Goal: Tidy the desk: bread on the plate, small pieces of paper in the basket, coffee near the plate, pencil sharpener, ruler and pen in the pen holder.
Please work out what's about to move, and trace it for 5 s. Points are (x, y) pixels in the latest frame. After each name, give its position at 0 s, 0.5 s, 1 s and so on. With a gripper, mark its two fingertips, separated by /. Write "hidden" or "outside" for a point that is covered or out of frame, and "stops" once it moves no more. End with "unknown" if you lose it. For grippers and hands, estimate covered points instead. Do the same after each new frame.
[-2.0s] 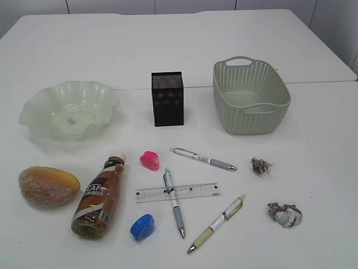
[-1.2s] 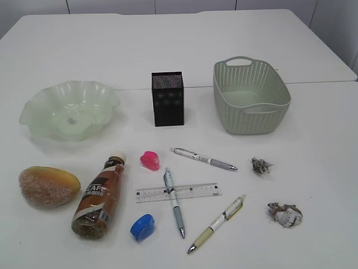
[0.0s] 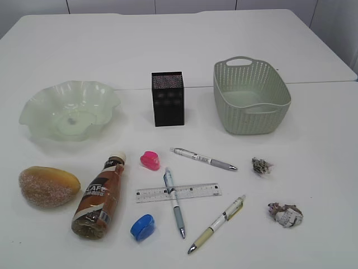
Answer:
robot's left gripper: outside outside outside outside outside (9, 135)/(23, 151) (21, 156)/(17, 179) (45, 155)/(40, 186) (51, 167)/(43, 197) (55, 175)/(49, 201) (54, 187)/(49, 203)
robot's right gripper: outside outside outside (342, 119)/outside (331, 133)/outside (331, 135)/outside (324, 136)/(356, 130) (324, 134)/(355, 128) (324, 132)/(355, 127) (321, 137)/(352, 132) (319, 138)/(350, 133)

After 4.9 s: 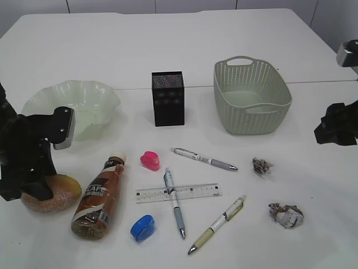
sugared bread roll: (51, 193) (62, 146) (62, 91) (64, 61) (77, 92) (78, 108) (72, 117) stops
robot's left gripper: (54, 184)/(50, 202) (64, 152)/(64, 168) (63, 86)/(76, 94) (64, 57)/(79, 60) (79, 89)/(93, 93) (75, 91)/(99, 98) (80, 87)/(102, 96) (38, 105)/(60, 114) (10, 130)/(35, 136) outside/(8, 173) outside/(6, 175)
robot's right gripper: (319, 138)/(350, 133) (320, 141)/(350, 135) (320, 144)/(351, 139) (319, 145)/(350, 140) (319, 147)/(350, 142) (319, 149)/(349, 144) (319, 149)/(350, 144) (324, 161)/(354, 155) (335, 168)/outside (291, 169)/(321, 163) (261, 161)/(289, 156)

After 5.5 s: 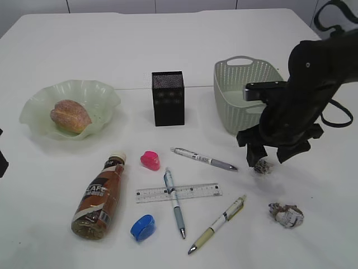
small crumpled paper ball: (261, 166) (261, 166) (261, 166) (262, 163) (258, 132) (248, 80) hidden hidden hidden hidden hidden
robot's left gripper: outside/(4, 175) outside/(2, 174) outside/(1, 172) outside/(0, 172) outside/(1, 171) outside/(1, 170) outside outside outside/(4, 191) stops
robot's right gripper: (249, 164)/(274, 160) (249, 169)/(271, 166) (253, 174)/(267, 172) (257, 173)/(263, 172) (257, 147)/(264, 145) (245, 87)/(251, 86) (239, 75)/(256, 73) (242, 95)/(268, 93) (253, 120)/(282, 118) (277, 190)/(309, 186) (282, 205)/(310, 192)

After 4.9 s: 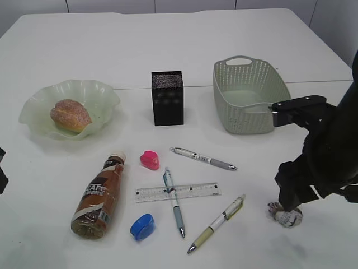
larger crumpled paper ball: (286, 215) (286, 215) (286, 215) (286, 215) (287, 217) (287, 211) (271, 138) (258, 67) (241, 102) (236, 99) (236, 99)
robot's left gripper: outside/(4, 191) outside/(5, 189) outside/(8, 183) outside/(8, 182) outside/(9, 181) outside/(9, 180) outside/(9, 180) outside/(8, 181) outside/(8, 182) outside/(10, 176) outside/(12, 175)
robot's right gripper: (286, 207)/(315, 195) (275, 220)/(301, 207) (269, 217)/(297, 205) (266, 219)/(294, 207) (269, 223)/(292, 213) (279, 221)/(287, 218) (258, 136)/(267, 134) (248, 66)/(257, 65) (234, 78)/(261, 77) (253, 103)/(282, 102) (294, 143)/(328, 139)

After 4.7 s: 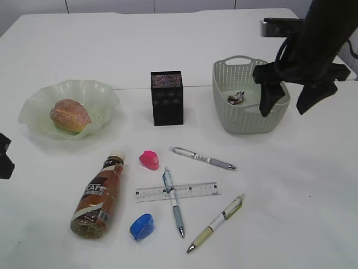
brown coffee bottle: (99, 198) (99, 198) (99, 198) (99, 198) (99, 198) (99, 198) (99, 198) (99, 198) (99, 198) (97, 196) (91, 196)
robot's left gripper: outside/(11, 176) (2, 174)/(25, 176) (17, 178)/(39, 181) (17, 169)/(46, 172) (68, 124)/(101, 129) (79, 165)/(113, 166) (83, 177)/(119, 178) (92, 184)/(125, 185) (93, 191)/(124, 192) (97, 192)/(119, 193) (93, 191)/(114, 194)
robot's right gripper: (263, 112)/(294, 110) (305, 157)/(341, 152) (320, 187)/(356, 181) (323, 189)/outside (321, 189)/(357, 184) (320, 188)/(357, 184) (319, 186)/(355, 182) (318, 185)/(354, 180) (318, 186)/(354, 180) (318, 185)/(354, 179) (322, 184)/(357, 178)

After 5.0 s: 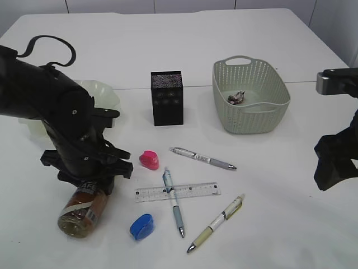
brown coffee bottle: (91, 196) (60, 174) (49, 145) (52, 113) (56, 80) (67, 90) (84, 133) (101, 130) (105, 127) (103, 130) (99, 131)
robot's left gripper: (90, 192)/(111, 195) (87, 155)/(104, 165) (29, 139)/(50, 147) (25, 83)/(48, 89) (43, 53)/(65, 57) (66, 86)/(86, 90) (83, 129)/(101, 132) (101, 131)/(117, 135) (103, 129)/(119, 132) (100, 133)/(117, 138) (98, 134)/(120, 141)

